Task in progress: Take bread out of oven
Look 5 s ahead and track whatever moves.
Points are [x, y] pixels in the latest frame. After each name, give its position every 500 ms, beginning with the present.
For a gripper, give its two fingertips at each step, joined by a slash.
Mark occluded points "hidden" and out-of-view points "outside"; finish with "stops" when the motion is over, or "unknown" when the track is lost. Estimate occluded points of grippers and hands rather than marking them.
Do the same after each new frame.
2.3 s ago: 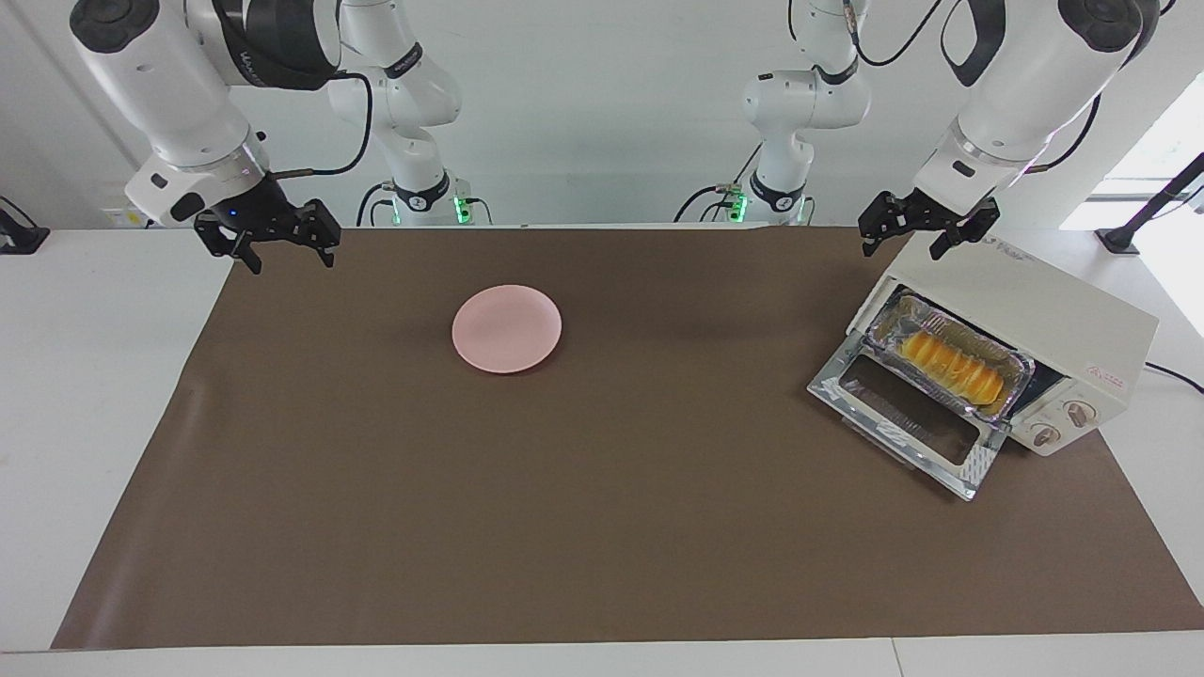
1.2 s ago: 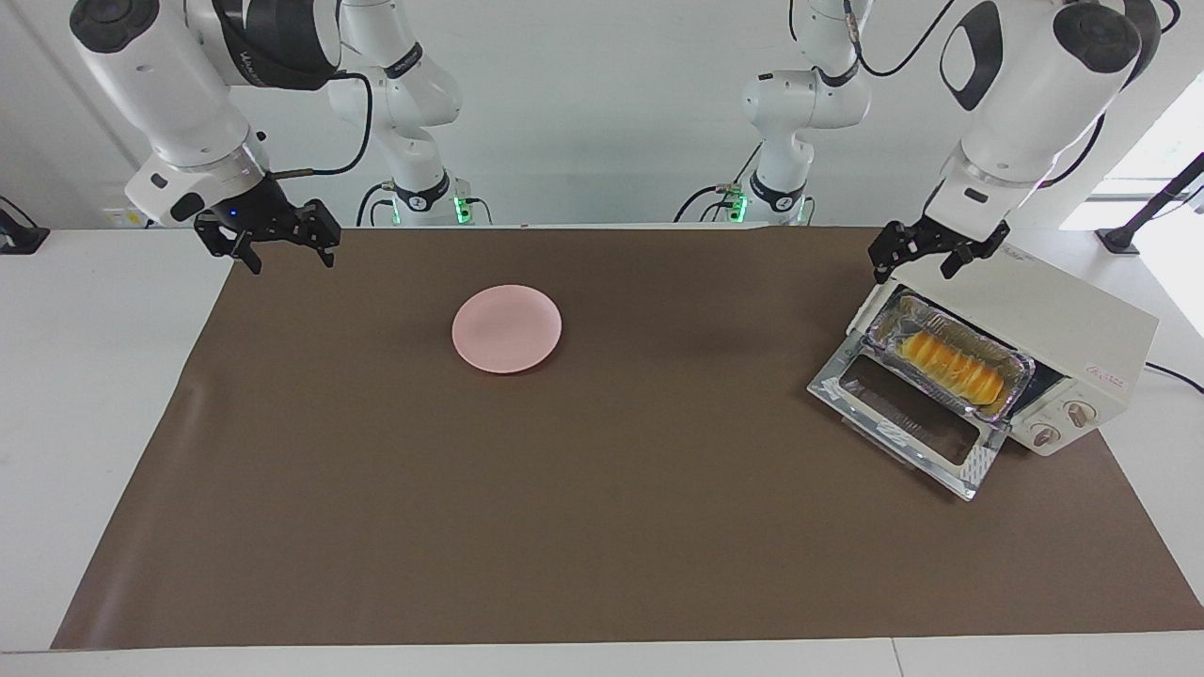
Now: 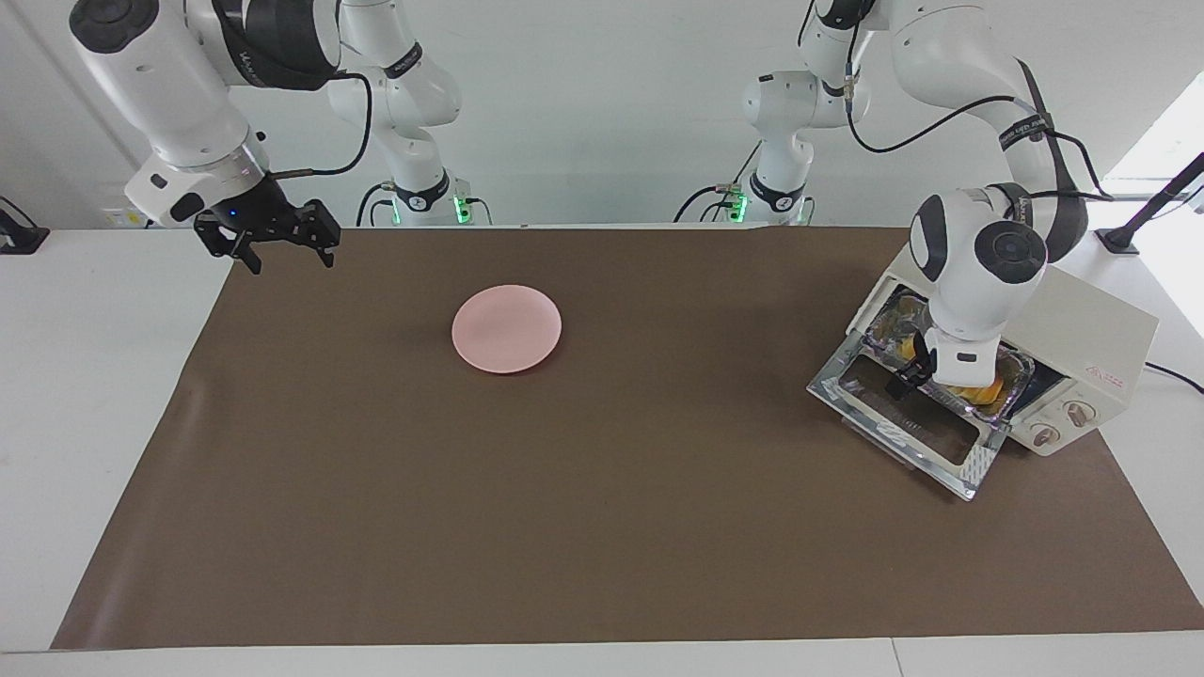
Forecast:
foil tray: [948, 357] [947, 359] [905, 372] [798, 378] [705, 356] [664, 354] stops
yellow ridged bread: [952, 367] [951, 368] [905, 381] [795, 390] [703, 371] [664, 369] stops
robot's left gripper: [900, 396]/[937, 367] [905, 392]/[926, 375] [905, 393]/[906, 392] [692, 366]/[693, 366] [631, 351]/[633, 351] [650, 354]/[692, 350] [833, 282]/[889, 271] [842, 232]/[899, 223] [851, 246]/[909, 240] [853, 252]/[911, 246] [858, 256]/[914, 250]
robot's right gripper: [260, 267]/[327, 261] [260, 267]/[327, 261] [260, 267]/[327, 261] [260, 267]/[327, 261] [260, 267]/[327, 261] [260, 267]/[327, 261] [262, 267]/[329, 261] [323, 274]/[389, 270] [481, 317]/[539, 322] [564, 346]/[616, 359] [582, 369]/[633, 382]

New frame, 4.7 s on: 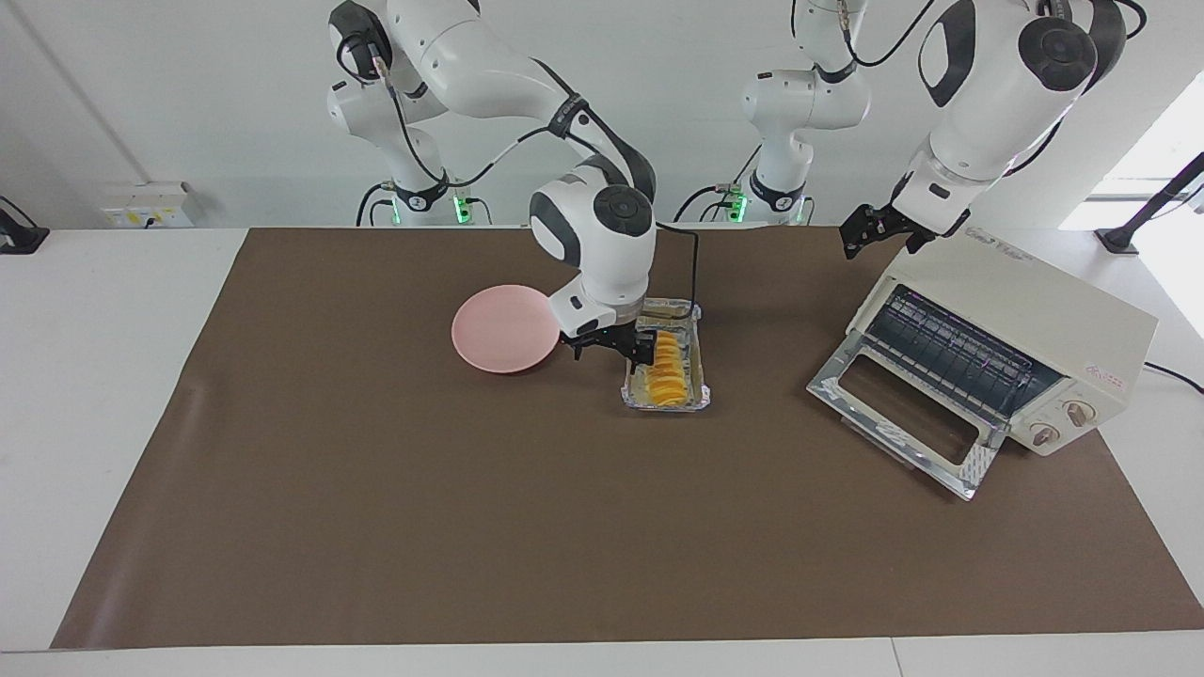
foil tray: [664, 354] [664, 354] [664, 354] [661, 354] [662, 359] [595, 384] [503, 420] [444, 468] stops
yellow ridged bread: [664, 369] [664, 369] [664, 369] [661, 369] [659, 372] [594, 399] [507, 436] [450, 483] stops
robot's right gripper: [578, 358]/[629, 371] [584, 368]/[634, 381] [591, 366]/[640, 376] [610, 371]/[627, 374] [624, 371]/[625, 371] [569, 389]/[570, 389] [440, 445]/[440, 445] [405, 489]/[405, 489] [387, 476]/[414, 475] [389, 454]/[448, 451] [413, 463]/[470, 462]

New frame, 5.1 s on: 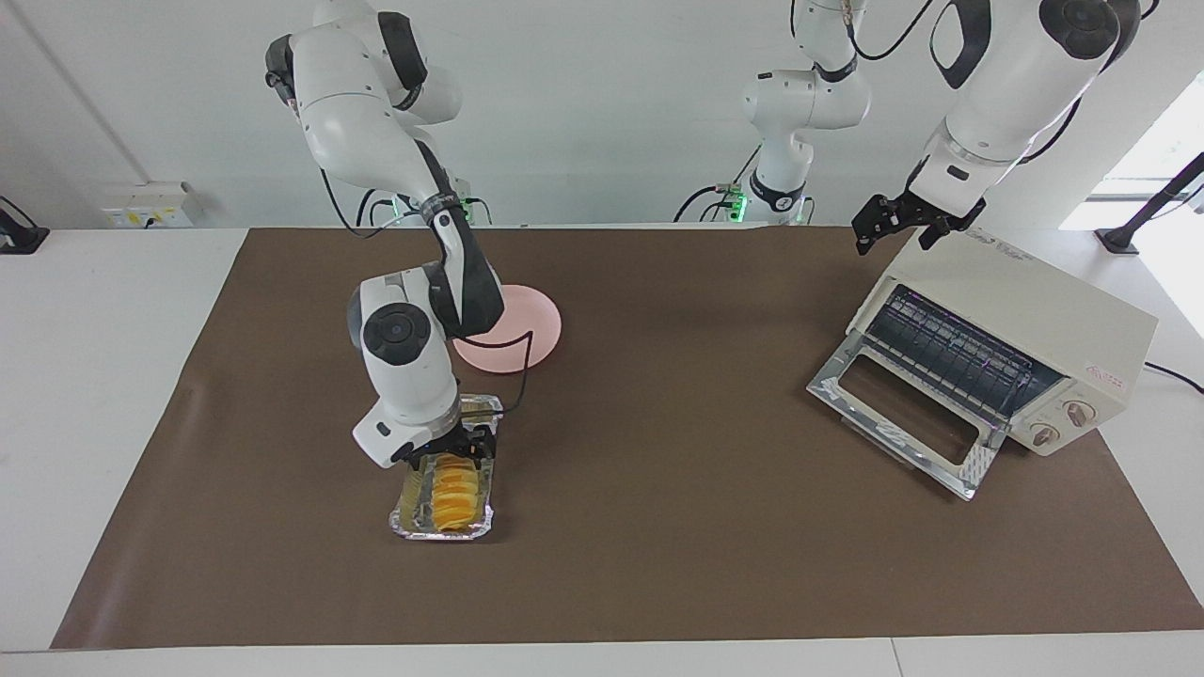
yellow ridged bread: [455, 481] [452, 483] [450, 480] [441, 472] [440, 397] [472, 334] [495, 325] [504, 332] stops
robot's right gripper: [418, 465]/[474, 465] [429, 475]/[469, 475] [445, 472]/[454, 472] [436, 465]/[443, 465] [437, 387]/[444, 387] [465, 307]/[471, 308] [492, 315]/[497, 315] [501, 322]/[509, 323] [483, 317]/[526, 318] [399, 322]/[457, 322] [317, 269]/[383, 261]

